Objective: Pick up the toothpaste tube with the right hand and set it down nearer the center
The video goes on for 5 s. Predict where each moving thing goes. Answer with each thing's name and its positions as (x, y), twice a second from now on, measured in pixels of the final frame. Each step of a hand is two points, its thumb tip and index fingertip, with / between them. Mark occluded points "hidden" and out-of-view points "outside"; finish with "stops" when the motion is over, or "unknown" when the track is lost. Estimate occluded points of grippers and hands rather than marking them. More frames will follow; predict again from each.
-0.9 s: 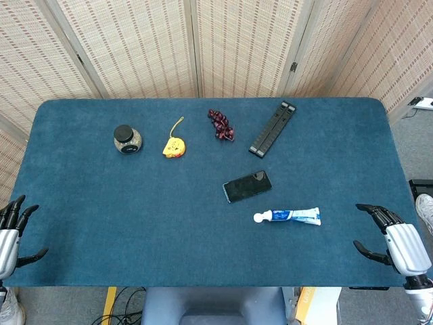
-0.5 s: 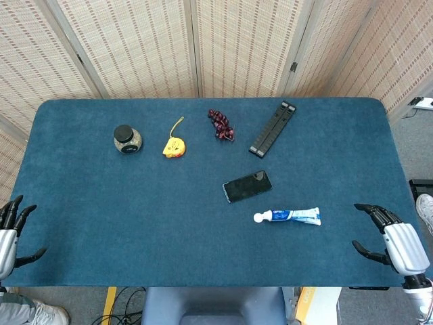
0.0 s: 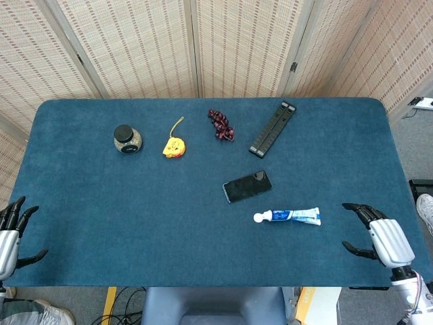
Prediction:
blue and white toothpaste tube: (289, 216) (289, 216) (289, 216) (289, 216) (287, 215) (277, 214) (252, 217) (220, 222) (197, 224) (188, 223) (184, 224)
left robot hand: (47, 251)/(39, 207) (45, 252)/(35, 209) (43, 253)/(32, 211) (42, 254)/(31, 212) (41, 255)/(31, 213) (43, 250)/(32, 206) (55, 236)/(45, 189) (81, 225)/(74, 176) (110, 220)/(110, 171) (129, 221)/(130, 171) (140, 225)/(143, 174)
right robot hand: (342, 242)/(342, 204) (319, 234)/(315, 203) (300, 227)/(295, 203) (292, 223)/(288, 207) (286, 220)/(284, 207) (276, 218)/(274, 206) (251, 221)/(248, 209) (219, 228)/(216, 214) (197, 230)/(194, 217) (188, 228)/(185, 216) (183, 229)/(180, 217)

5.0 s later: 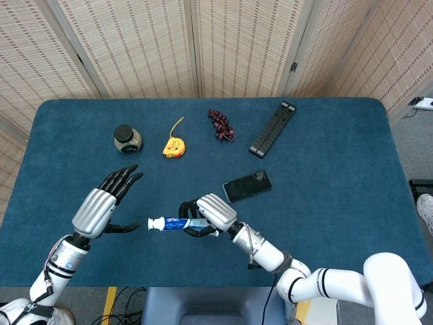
blue and white toothpaste tube: (184, 224) (182, 225) (183, 223) (183, 221) (169, 224) (159, 226) (158, 225) (160, 225) (185, 220) (211, 215) (217, 213)
left robot hand: (140, 225)/(143, 174) (147, 225)/(150, 175) (144, 223)/(147, 171) (127, 211)/(113, 155) (134, 219)/(138, 167) (144, 227)/(159, 176) (156, 231)/(169, 179) (159, 232)/(170, 178) (141, 221)/(149, 171) (120, 211)/(124, 166) (101, 206)/(99, 162)
right robot hand: (183, 229)/(180, 217) (181, 230)/(177, 217) (182, 229)/(179, 216) (183, 226)/(180, 214) (167, 229)/(164, 216) (157, 231)/(154, 217) (156, 230)/(153, 216) (158, 231)/(152, 216) (182, 225)/(178, 213) (212, 219)/(206, 209) (240, 213)/(224, 177)

